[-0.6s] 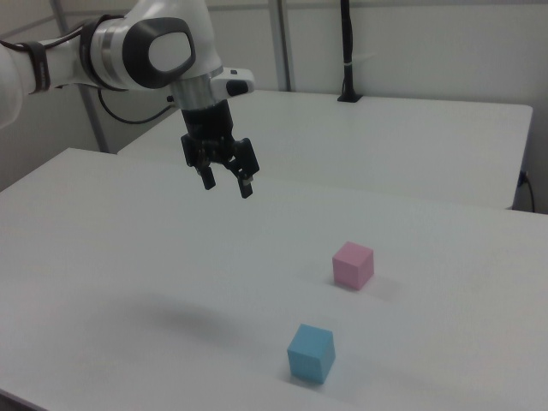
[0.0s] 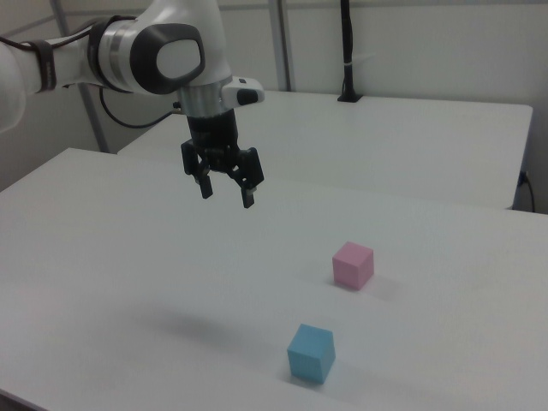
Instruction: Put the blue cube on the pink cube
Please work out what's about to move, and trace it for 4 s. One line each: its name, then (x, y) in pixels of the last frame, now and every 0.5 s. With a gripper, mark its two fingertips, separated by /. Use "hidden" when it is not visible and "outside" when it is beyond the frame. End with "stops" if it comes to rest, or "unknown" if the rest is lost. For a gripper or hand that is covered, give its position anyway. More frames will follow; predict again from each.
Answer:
blue cube: (311, 354) (311, 354) (311, 354) (313, 341) (318, 311) (322, 281) (330, 263) (339, 255) (348, 247)
gripper: (249, 206)/(211, 198) (277, 238)/(234, 226) (319, 313)/(273, 302) (328, 344)/(280, 336) (334, 359)/(291, 354) (331, 319)/(303, 314) (347, 245)/(322, 239) (359, 253)/(337, 247) (364, 248)/(335, 239)

